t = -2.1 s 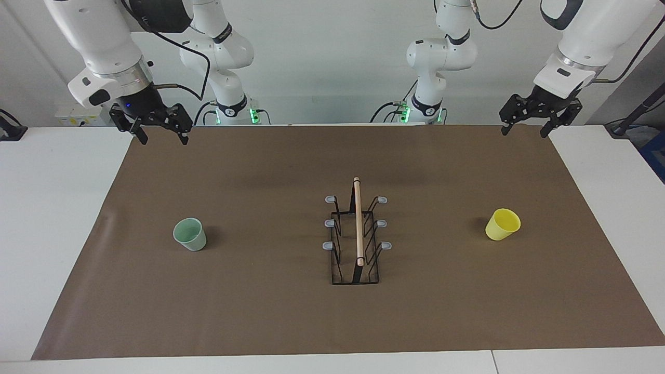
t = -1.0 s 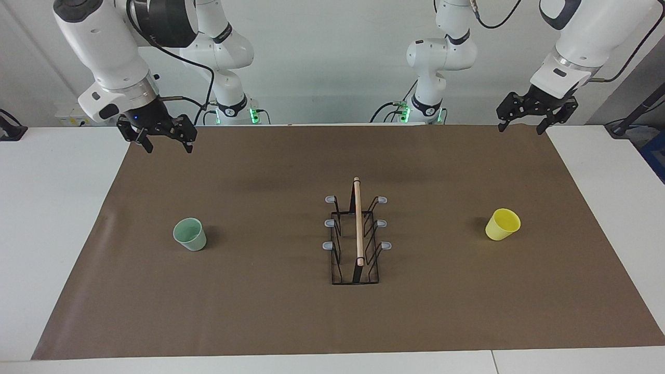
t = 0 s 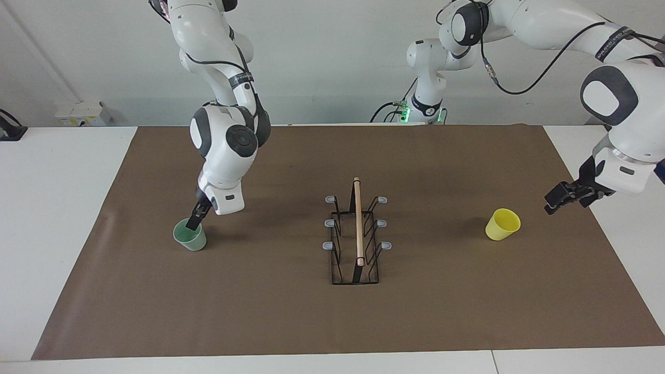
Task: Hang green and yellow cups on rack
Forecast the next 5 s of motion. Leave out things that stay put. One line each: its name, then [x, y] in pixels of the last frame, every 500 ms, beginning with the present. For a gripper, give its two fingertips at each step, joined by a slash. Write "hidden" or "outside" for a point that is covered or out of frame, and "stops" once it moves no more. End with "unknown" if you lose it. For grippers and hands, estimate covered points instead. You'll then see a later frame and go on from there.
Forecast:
green cup: [189, 234] [189, 234] [189, 234] [189, 234] [189, 234] [189, 234] [181, 232] [177, 225] [188, 222] [213, 223] [245, 211]
yellow cup: [503, 224] [503, 224] [503, 224] [503, 224] [503, 224] [503, 224] [503, 224] [503, 224] [502, 224] [504, 223] [520, 218]
robot's left gripper: [551, 209]/[583, 203] [573, 222]/[580, 205] [554, 222]/[549, 200] [549, 226]/[533, 202] [534, 227]/[514, 204] [521, 228]/[498, 207] [519, 233]/[493, 215] [512, 238]/[486, 222] [508, 241]/[483, 226] [507, 241]/[488, 229] [529, 234]/[507, 223]
robot's right gripper: [190, 226]/[205, 203] [194, 232]/[195, 205] [199, 241]/[195, 214] [197, 244]/[195, 218] [196, 248]/[194, 222] [190, 249]/[188, 225] [185, 247]/[187, 229] [165, 233]/[177, 215] [184, 232]/[201, 216] [211, 233]/[232, 216] [248, 224]/[268, 204]

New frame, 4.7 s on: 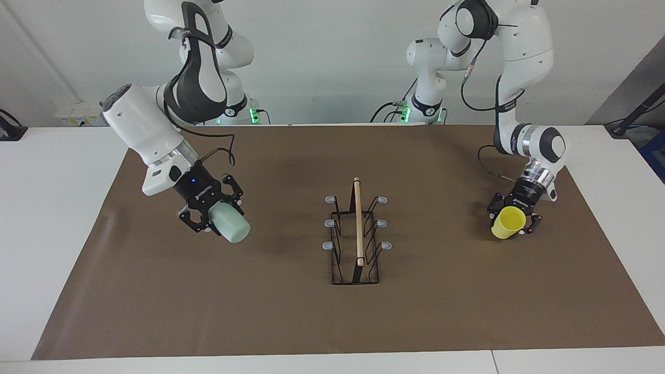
green cup: [229, 221] [260, 201] [289, 188] [308, 183] [321, 186] [330, 190] [332, 193] [331, 194] [330, 194] [329, 203] [329, 208]
yellow cup: [508, 222] [532, 213] [548, 206] [555, 195] [552, 180] [532, 167] [516, 166] [506, 167] [498, 166] [482, 156] [462, 150]
robot's left gripper: [517, 239]/[497, 228] [540, 230]/[518, 220] [558, 225]/[534, 213] [564, 210]/[543, 198] [555, 199]/[540, 186] [538, 185]/[533, 173] [517, 186]/[518, 172] [513, 187]/[510, 170] [507, 181]/[505, 165] [494, 168]/[494, 152] [478, 162]/[479, 147]
robot's right gripper: [230, 232]/[250, 213] [262, 214]/[281, 193] [297, 199]/[313, 178] [310, 197]/[326, 176] [325, 201]/[340, 180] [330, 205]/[343, 185] [332, 207]/[346, 187] [331, 208]/[344, 188] [330, 208]/[343, 189] [325, 211]/[343, 185] [318, 213]/[338, 188]

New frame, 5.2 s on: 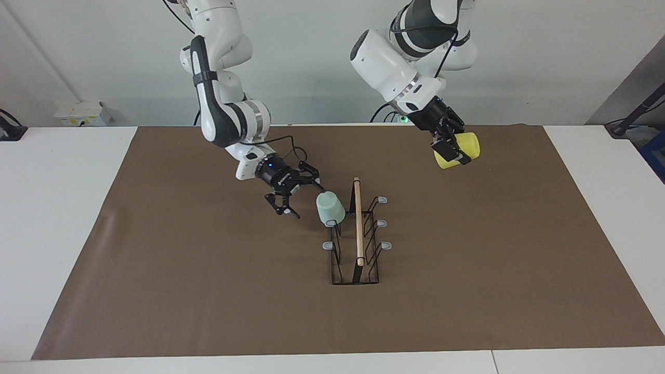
yellow cup: [456, 150] [443, 156] [414, 176] [398, 183] [394, 191] [386, 193] [383, 192] [378, 209] stops
robot's left gripper: [471, 162]/[473, 147] [452, 169]/[456, 154] [423, 191]/[428, 174] [406, 196]/[412, 180] [400, 205]/[406, 190] [393, 206]/[400, 191] [389, 205]/[396, 189] [385, 204]/[394, 184] [385, 204]/[397, 181] [410, 202]/[425, 177] [438, 190]/[458, 168]
robot's right gripper: [302, 216]/[325, 192] [245, 221]/[273, 199] [195, 228]/[222, 207] [159, 229]/[187, 207] [137, 220]/[168, 197] [117, 198]/[155, 179] [109, 171]/[152, 160] [129, 146]/[168, 148] [134, 143]/[172, 146] [141, 140]/[177, 142] [153, 140]/[190, 141]

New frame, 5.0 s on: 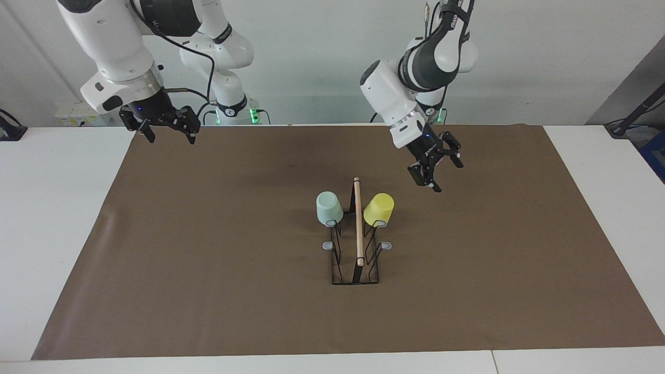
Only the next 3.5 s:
robot's left gripper: [439, 191]/[459, 168] [474, 185]/[502, 167] [498, 162]/[533, 156] [507, 139]/[544, 139] [503, 124]/[540, 126] [495, 123]/[531, 125] [500, 122]/[536, 123] [500, 122]/[537, 123]

